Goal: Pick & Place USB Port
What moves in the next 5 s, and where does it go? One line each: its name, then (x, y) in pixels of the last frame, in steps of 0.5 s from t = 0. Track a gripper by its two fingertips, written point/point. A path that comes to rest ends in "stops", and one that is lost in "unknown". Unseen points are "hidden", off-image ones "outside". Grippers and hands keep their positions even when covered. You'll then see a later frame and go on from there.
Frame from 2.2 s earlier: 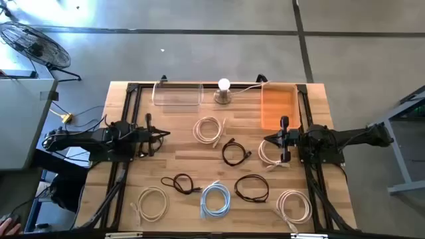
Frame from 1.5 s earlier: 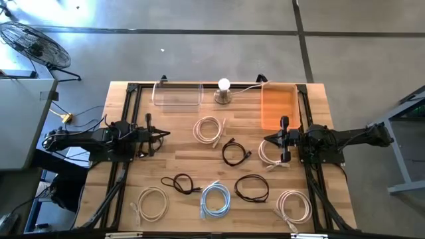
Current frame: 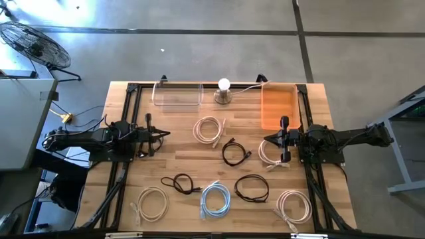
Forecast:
robot's right gripper: (264, 139)/(264, 139) (264, 139)/(264, 139) (265, 138)/(265, 138) (265, 131)/(265, 131) (231, 133)/(231, 126) (216, 139)/(215, 129) (214, 147)/(212, 137) (212, 146)/(210, 137) (213, 146)/(211, 137) (213, 143)/(211, 136) (208, 138)/(207, 137)

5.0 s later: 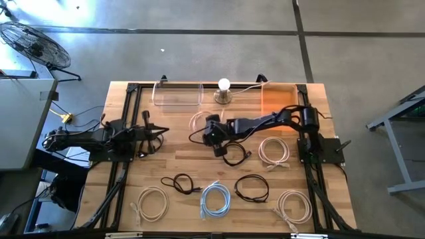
coiled white cable: (205, 124) (240, 97) (278, 90) (278, 98) (278, 106) (278, 114) stops
small coiled black cable: (236, 153) (236, 153) (236, 153) (236, 153) (236, 153) (236, 153) (236, 153) (236, 153) (236, 153) (236, 153) (231, 142)
robot's left gripper: (169, 129)/(169, 129) (169, 134)/(169, 134) (168, 138)/(168, 138) (166, 138)/(166, 138) (173, 133)/(173, 137) (208, 133)/(205, 139) (220, 144)/(215, 148) (228, 149)/(223, 151) (226, 150)/(221, 151) (225, 154)/(220, 155) (224, 148)/(224, 148)
robot's right gripper: (208, 138)/(207, 137) (238, 113)/(238, 112) (269, 104)/(269, 103) (271, 113)/(272, 112) (262, 112)/(268, 106) (250, 116)/(254, 109) (251, 115)/(255, 108) (251, 115)/(255, 108) (251, 115)/(255, 108) (250, 116)/(254, 109) (249, 119)/(252, 112)

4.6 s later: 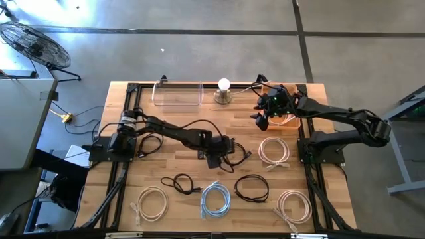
small coiled black cable: (236, 153) (230, 140) (209, 118) (175, 84) (178, 89) (180, 96) (180, 100) stops
robot's left gripper: (226, 154)/(221, 155) (222, 146)/(222, 146) (198, 124)/(198, 124) (172, 98)/(172, 98) (174, 99)/(174, 99) (179, 101)/(179, 101) (181, 102)/(181, 108) (195, 115)/(193, 121) (203, 129)/(200, 135) (205, 145)/(202, 151) (202, 158)/(198, 165)
robot's right gripper: (250, 116)/(254, 109) (248, 121)/(251, 113) (246, 129)/(247, 121) (245, 137)/(246, 128) (245, 136)/(246, 127) (245, 136)/(246, 127) (244, 136)/(245, 127) (248, 146)/(246, 135) (271, 160)/(273, 151) (273, 166)/(275, 158) (266, 164)/(267, 159)

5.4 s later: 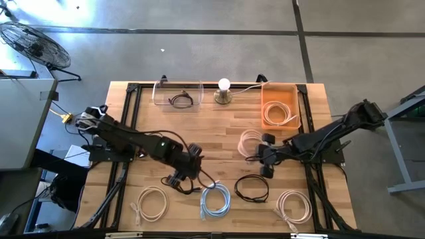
coiled white cable: (254, 145) (262, 113) (282, 93) (282, 101) (281, 105) (280, 109) stops
robot's left gripper: (196, 168)/(191, 174) (191, 160)/(187, 167) (183, 153)/(181, 160) (183, 153)/(181, 160) (183, 153)/(181, 160) (184, 156)/(181, 162) stops
robot's right gripper: (253, 158)/(253, 158) (257, 121)/(257, 120) (277, 102)/(278, 102) (275, 109)/(276, 108) (257, 115)/(261, 109) (254, 168)/(253, 161) (258, 188)/(259, 182) (263, 182)/(266, 177) (266, 184)/(268, 179) (265, 190)/(267, 184) (263, 182)/(263, 182)

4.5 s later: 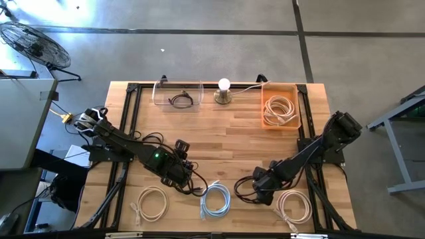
large coiled black cable: (252, 190) (253, 192) (249, 193) (240, 192) (230, 191) (228, 191) (225, 191) (223, 191) (223, 189) (216, 160) (200, 110)
robot's left gripper: (186, 158)/(183, 165) (186, 158)/(183, 165) (198, 150)/(195, 156) (201, 147)/(199, 153) (214, 171)/(210, 175) (218, 178)/(213, 180) (218, 180)/(213, 182) (221, 173)/(218, 174) (219, 172)/(219, 172) (213, 152)/(213, 152) (182, 99)/(182, 99)
robot's right gripper: (265, 190)/(267, 184) (263, 182)/(263, 182) (254, 172)/(254, 172) (248, 157)/(248, 157) (230, 170)/(230, 170) (228, 169)/(228, 169) (224, 171)/(224, 170) (222, 170)/(222, 170) (222, 171)/(221, 170) (224, 150)/(226, 141) (232, 143)/(234, 135)

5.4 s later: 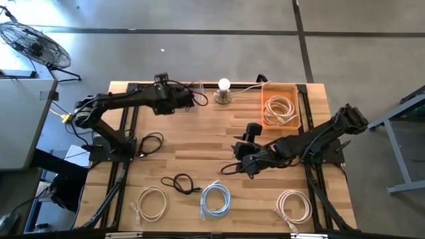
coiled beige cable: (151, 204) (151, 204) (151, 204) (151, 204) (151, 204) (151, 204) (151, 204) (150, 203) (149, 201) (151, 189) (168, 193)
robot's left gripper: (165, 87)/(165, 87) (168, 89)/(168, 89) (168, 93)/(168, 93) (168, 90)/(169, 96) (170, 97)/(169, 104) (156, 151)/(154, 158) (159, 191)/(157, 199) (155, 189)/(154, 196) (155, 184)/(154, 185) (152, 178)/(152, 178) (179, 178)/(179, 178)
robot's right gripper: (233, 145)/(235, 137) (234, 147)/(236, 139) (233, 147)/(235, 139) (233, 148)/(235, 140) (234, 149)/(236, 141) (235, 150)/(237, 143) (234, 151)/(235, 143) (232, 152)/(234, 144) (233, 162)/(233, 154) (236, 172)/(236, 165) (241, 199)/(238, 192)

